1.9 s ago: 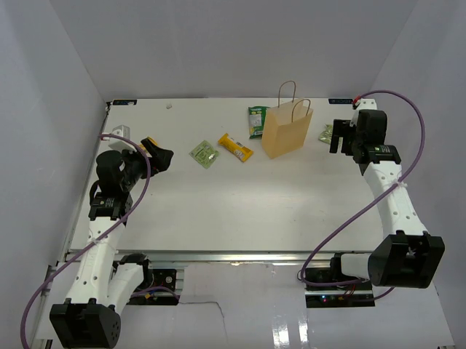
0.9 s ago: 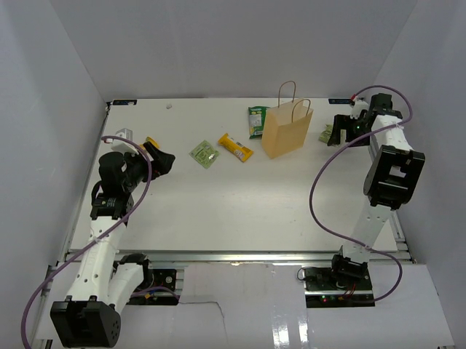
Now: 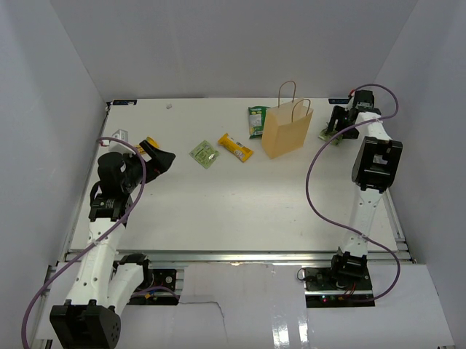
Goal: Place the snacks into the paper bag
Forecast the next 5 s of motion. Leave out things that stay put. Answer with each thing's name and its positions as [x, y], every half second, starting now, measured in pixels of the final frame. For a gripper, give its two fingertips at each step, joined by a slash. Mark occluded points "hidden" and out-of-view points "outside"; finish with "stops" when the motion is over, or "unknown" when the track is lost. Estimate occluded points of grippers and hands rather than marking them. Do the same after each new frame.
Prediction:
small light green snack packet: [331, 136] [328, 131] [330, 138] [338, 109] [321, 85] [303, 92] hidden hidden hidden hidden hidden
robot's left gripper: [157, 164]/[173, 154] [158, 165]/[174, 155] [159, 167]/[175, 157] [161, 167]/[177, 158] [162, 165]/[177, 157] [163, 166]/[178, 159] [175, 168]/[189, 159] [195, 159]/[210, 147] [199, 158]/[213, 147] [200, 157]/[209, 151] [202, 160]/[205, 158]
robot's right gripper: [328, 133]/[344, 137] [336, 136]/[336, 136] [336, 145]/[336, 145] [344, 113]/[344, 113] [330, 84]/[331, 84] [311, 88]/[312, 88] [303, 99]/[309, 89] [331, 92]/[347, 78] [307, 179]/[318, 168] [305, 176]/[316, 165] [303, 175]/[313, 164]

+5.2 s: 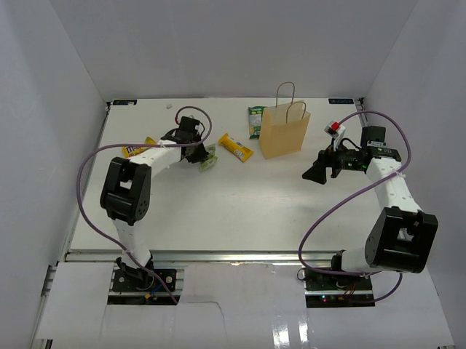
small light green snack packet: [206, 158] [256, 94] [285, 92] [286, 95] hidden hidden hidden hidden hidden hidden hidden
yellow snack bar: [235, 148] [235, 148] [235, 148] [235, 148] [235, 148] [235, 148] [235, 148] [235, 148] [232, 151] [231, 147] [259, 104]
robot's left gripper: [204, 158]/[206, 157] [249, 95]/[252, 95] [272, 97]/[276, 98] [280, 98]/[283, 98] [274, 97]/[293, 101] [220, 101]/[247, 105] [150, 129]/[175, 121] [159, 144]/[181, 135] [164, 143]/[187, 135] [163, 146]/[185, 138] [163, 149]/[184, 142]
robot's right gripper: [302, 175]/[313, 164] [303, 174]/[313, 163] [303, 174]/[314, 161] [303, 174]/[314, 162] [301, 175]/[311, 160] [258, 193]/[259, 171] [222, 162]/[235, 144] [229, 154]/[239, 144] [233, 154]/[234, 152] [229, 151]/[229, 150] [276, 86]/[276, 85]

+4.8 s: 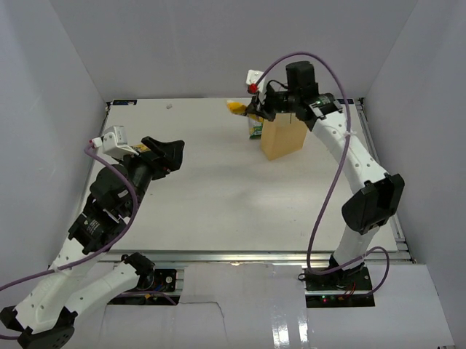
yellow snack bar: [245, 111] [273, 96] [288, 91] [287, 109] [288, 124] stops
yellow M&M's packet: [141, 149] [141, 149] [141, 149] [141, 149] [141, 149] [141, 149] [141, 149] [141, 148] [141, 148] [171, 126] [249, 95]
robot's left gripper: [161, 148]/[182, 140] [168, 148]/[190, 141] [168, 148]/[189, 141] [169, 148]/[191, 141] [170, 149]/[192, 142] [140, 167]/[151, 148] [143, 166]/[140, 146] [142, 156]/[140, 141] [141, 152]/[141, 149] [164, 132]/[164, 132] [250, 97]/[251, 97]
robot's right gripper: [246, 111]/[246, 110] [290, 84]/[290, 83] [289, 91]/[289, 91] [286, 103]/[287, 99] [285, 104]/[288, 95] [306, 103]/[321, 84] [311, 150]/[323, 135] [310, 155]/[321, 140] [309, 155]/[320, 140] [310, 153]/[320, 138] [311, 147]/[322, 132]

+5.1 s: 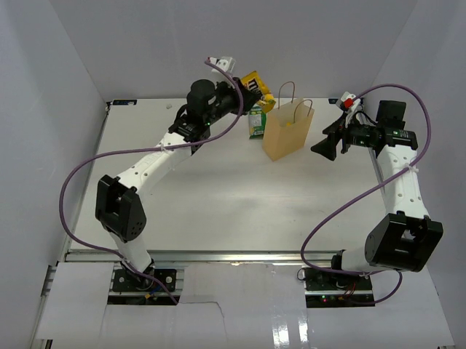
yellow M&M's packet: [258, 92] [283, 94] [288, 116] [288, 122] stops
robot's left gripper: [257, 94]/[258, 94] [283, 90]/[284, 90] [279, 92]/[290, 95] [262, 80]/[281, 83] [229, 107]/[239, 96] [242, 123]/[253, 114] [247, 129]/[259, 122] [248, 132]/[259, 127] [251, 135]/[260, 132] [257, 137]/[257, 137] [246, 140]/[246, 140]
robot's right gripper: [311, 147]/[322, 132] [313, 149]/[324, 134] [312, 150]/[324, 135] [312, 150]/[324, 135] [312, 151]/[323, 136] [310, 155]/[322, 142] stops

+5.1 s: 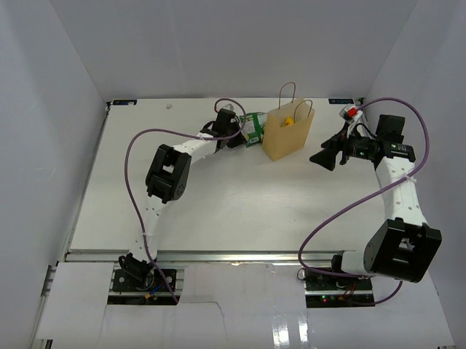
dark green candy pouch: [254, 129] [238, 146] [233, 151] [234, 150] [239, 150] [241, 155] [227, 156] [213, 165] [208, 180] [206, 182] [206, 176]
robot's left gripper: [244, 141]/[244, 141] [223, 163]/[223, 163] [211, 159]/[225, 151] [216, 156]/[230, 147] [225, 154]/[230, 151] [232, 155]/[232, 155] [227, 153]/[227, 153] [215, 165]/[215, 165] [209, 181]/[209, 181] [206, 185]/[206, 185] [207, 177]/[207, 177]
robot's right gripper: [310, 157]/[321, 145] [310, 157]/[321, 145] [309, 157]/[320, 145] [309, 156]/[320, 144] [309, 156]/[320, 144] [300, 165]/[307, 148] [262, 182]/[265, 165] [237, 168]/[246, 154] [221, 165]/[234, 162] [214, 176]/[217, 174] [210, 175]/[208, 175]

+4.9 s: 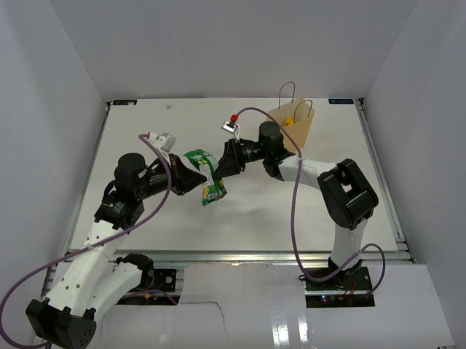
dark green candy pouch: [206, 176] [207, 178] [206, 176] [226, 125] [270, 79] [294, 74] [287, 87] [283, 104] [289, 123] stops
robot's left gripper: [206, 177]/[206, 177] [206, 177]/[206, 177] [198, 176]/[206, 180] [183, 158]/[198, 164] [183, 160]/[201, 164] [185, 162]/[202, 166] [186, 164]/[202, 168] [186, 164]/[203, 168] [186, 165]/[203, 168] [183, 160]/[202, 162] [180, 157]/[200, 158]
robot's right gripper: [211, 176]/[210, 175] [210, 173]/[209, 173] [211, 171]/[211, 171] [214, 134]/[214, 133] [289, 68]/[290, 67] [305, 74]/[305, 73] [296, 90]/[296, 89] [288, 99]/[289, 97] [284, 103]/[293, 87] [331, 107]/[356, 98] [341, 159]/[367, 161]

